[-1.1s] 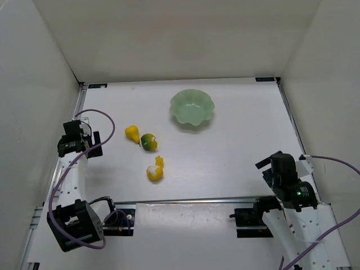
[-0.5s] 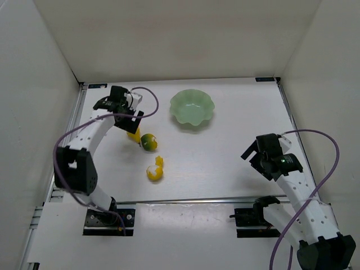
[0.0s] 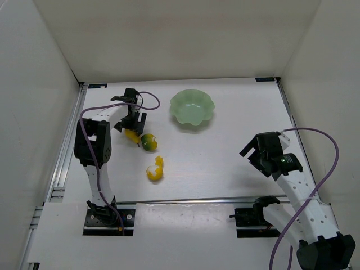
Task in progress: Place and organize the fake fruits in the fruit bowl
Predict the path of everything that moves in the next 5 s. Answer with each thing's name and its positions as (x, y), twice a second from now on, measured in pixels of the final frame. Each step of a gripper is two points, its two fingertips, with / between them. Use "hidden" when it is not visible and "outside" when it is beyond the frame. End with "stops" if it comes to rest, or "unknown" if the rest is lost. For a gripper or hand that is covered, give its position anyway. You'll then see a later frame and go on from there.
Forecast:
yellow pear: (132, 134) (137, 121) (162, 105) (205, 100) (196, 105) (196, 105) (196, 105) (196, 105) (195, 104) (193, 103) (191, 103)
partly peeled yellow lemon: (155, 170) (155, 170) (155, 170) (155, 170) (155, 170) (156, 170) (158, 169) (160, 167) (181, 126) (196, 112) (195, 112)
robot's left gripper: (122, 132)/(138, 135) (126, 135)/(137, 137) (160, 80)/(171, 84) (181, 91)/(195, 101) (99, 90)/(119, 92) (85, 141)/(104, 140) (85, 140)/(104, 139) (85, 140)/(104, 139) (99, 133)/(117, 137) (135, 131)/(148, 144) (144, 137)/(150, 147)
robot's right gripper: (243, 153)/(259, 167) (242, 149)/(259, 162) (241, 149)/(257, 161) (223, 141)/(243, 144) (152, 167)/(163, 150) (149, 176)/(158, 161) (148, 175)/(157, 162) (152, 173)/(157, 165) (182, 110)/(191, 109) (190, 103)/(207, 104) (203, 100)/(222, 103)

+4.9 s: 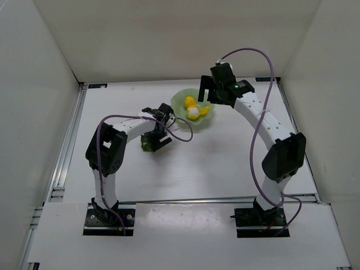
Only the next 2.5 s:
green and yellow citrus fruit: (148, 143) (156, 118) (172, 112) (183, 110) stops
robot's left gripper: (143, 136)/(152, 150) (149, 123)/(155, 131) (175, 94)/(185, 107) (159, 66)/(176, 79) (83, 130)/(103, 129) (82, 143)/(99, 136)
robot's right gripper: (201, 99)/(220, 101) (212, 106)/(231, 111) (237, 111)/(255, 119) (242, 111)/(261, 120) (248, 132)/(267, 142) (246, 132)/(264, 143)

